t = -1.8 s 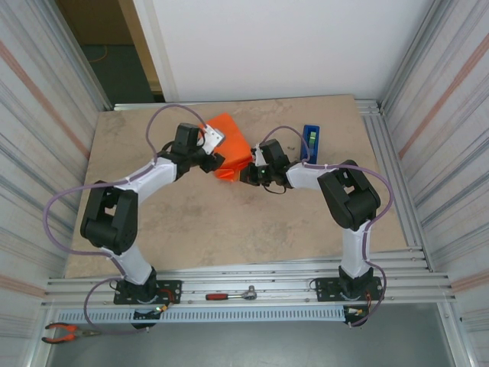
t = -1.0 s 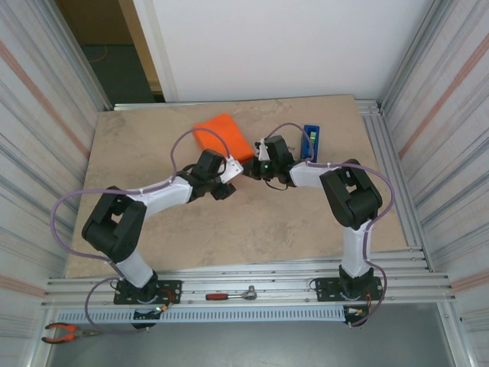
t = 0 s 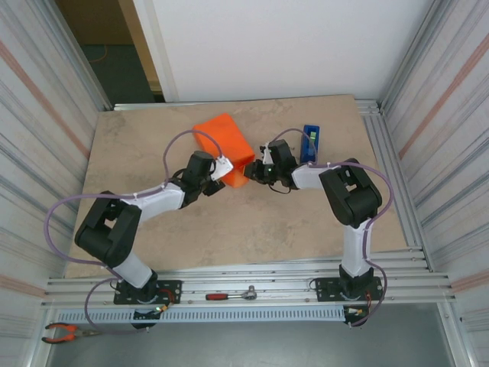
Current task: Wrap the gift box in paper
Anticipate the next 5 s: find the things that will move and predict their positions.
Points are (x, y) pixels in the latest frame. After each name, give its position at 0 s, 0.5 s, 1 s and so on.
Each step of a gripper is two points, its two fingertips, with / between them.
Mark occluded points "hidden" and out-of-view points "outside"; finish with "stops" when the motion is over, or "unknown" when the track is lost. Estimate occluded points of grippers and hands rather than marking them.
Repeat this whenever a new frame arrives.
robot's left gripper: (205, 161)/(218, 179) (184, 143)/(208, 157) (186, 144)/(209, 157) (188, 145)/(211, 159) (193, 149)/(213, 166) (215, 171)/(227, 194) (217, 165)/(229, 188) (224, 160)/(235, 184) (229, 157)/(238, 177) (230, 162)/(236, 175) (231, 163)/(236, 174)
robot's right gripper: (244, 172)/(247, 174) (247, 182)/(253, 184) (244, 178)/(250, 181) (245, 178)/(250, 181) (247, 174)/(248, 174) (251, 175)/(251, 176) (252, 174)/(252, 174) (251, 172)/(251, 172) (251, 171)/(251, 172) (249, 169)/(254, 173) (246, 176)/(246, 176)

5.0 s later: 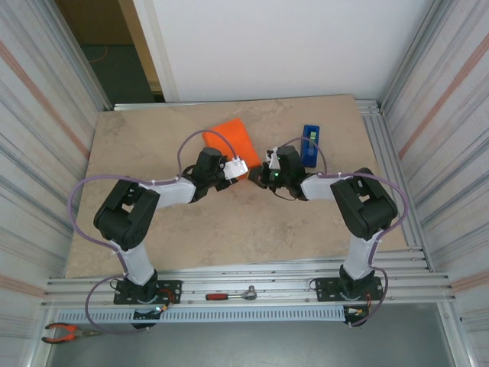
orange paper-wrapped gift box: (231, 148) (228, 148) (226, 147) (224, 147) (223, 150) (224, 151) (224, 151) (227, 154) (230, 160) (233, 166) (234, 168)
robot's left gripper: (231, 163)/(236, 174) (230, 162)/(235, 173) (230, 162)/(235, 173) (231, 162)/(235, 173) (222, 144)/(233, 157) (170, 144)/(184, 136) (189, 147)/(199, 136) (204, 134)/(204, 134) (220, 133)/(220, 133) (218, 155)/(219, 155) (220, 163)/(222, 164)
robot's right gripper: (246, 176)/(246, 176) (237, 170)/(237, 170) (239, 167)/(239, 168) (239, 164)/(239, 164) (253, 156)/(253, 156) (251, 133)/(257, 138) (249, 144)/(254, 148) (252, 148)/(259, 154) (266, 138)/(277, 145) (259, 166)/(275, 168) (252, 162)/(271, 164)

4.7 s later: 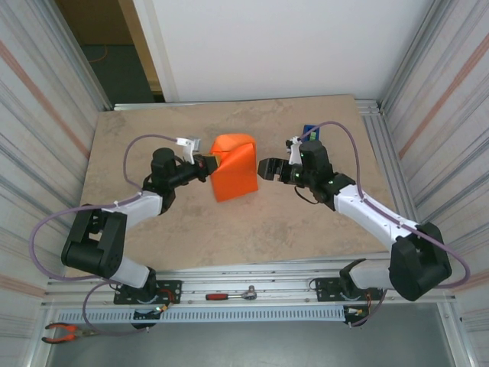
robot's left gripper: (220, 158)/(220, 158) (209, 160)/(223, 167) (198, 162)/(219, 167) (208, 153)/(231, 158) (210, 153)/(225, 155) (212, 156)/(225, 159) (213, 157)/(221, 158) (218, 153)/(221, 153) (219, 153)/(221, 153) (219, 154)/(228, 155) (210, 154)/(223, 156)
robot's right gripper: (259, 166)/(277, 168) (247, 159)/(266, 161) (244, 161)/(261, 162) (244, 160)/(259, 162) (243, 160)/(259, 161) (238, 158)/(254, 158) (240, 160)/(255, 160) (244, 161)/(259, 161) (252, 160)/(258, 160) stops

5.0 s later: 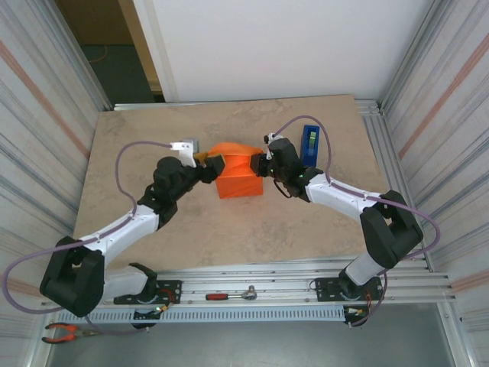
robot's left gripper: (209, 153)/(223, 155) (219, 156)/(232, 157) (216, 156)/(231, 157) (189, 141)/(212, 143) (211, 162)/(234, 166) (185, 154)/(212, 152) (188, 152)/(215, 152) (210, 151)/(234, 153) (216, 152)/(231, 153) (220, 150)/(232, 152) (220, 151)/(231, 152)
robot's right gripper: (253, 159)/(258, 159) (255, 159)/(260, 159) (253, 163)/(268, 163) (253, 162)/(265, 162) (253, 162)/(265, 162) (253, 161)/(265, 162) (253, 161)/(265, 161) (253, 162)/(264, 162) (271, 148)/(284, 150) (280, 156)/(281, 156) (261, 152)/(262, 152)

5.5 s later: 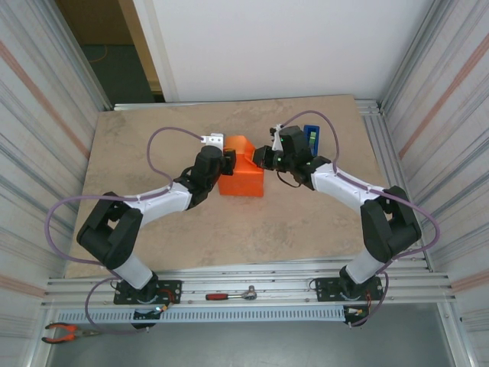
robot's left gripper: (221, 150)/(231, 151) (217, 149)/(231, 150) (199, 133)/(200, 133) (225, 143)/(225, 143) (237, 156)/(237, 156) (239, 158)/(239, 158) (231, 154)/(231, 154) (210, 148)/(210, 148) (222, 158)/(222, 158) (221, 163)/(221, 162) (220, 167)/(221, 167)

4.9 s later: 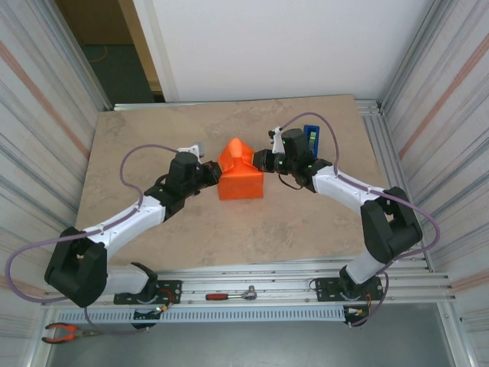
robot's left gripper: (220, 167)/(220, 167) (223, 163)/(223, 163) (227, 161)/(227, 161) (231, 162)/(232, 162) (230, 161)/(237, 160) (232, 163)/(242, 163) stops
robot's right gripper: (252, 159)/(252, 159) (253, 158)/(253, 158) (253, 159)/(253, 159) (251, 160)/(252, 160) (250, 164)/(250, 164) (249, 165)/(250, 165) (250, 167)/(251, 167) (272, 141)/(272, 141) (245, 152)/(245, 152) (247, 156)/(247, 156) (247, 159)/(247, 159)

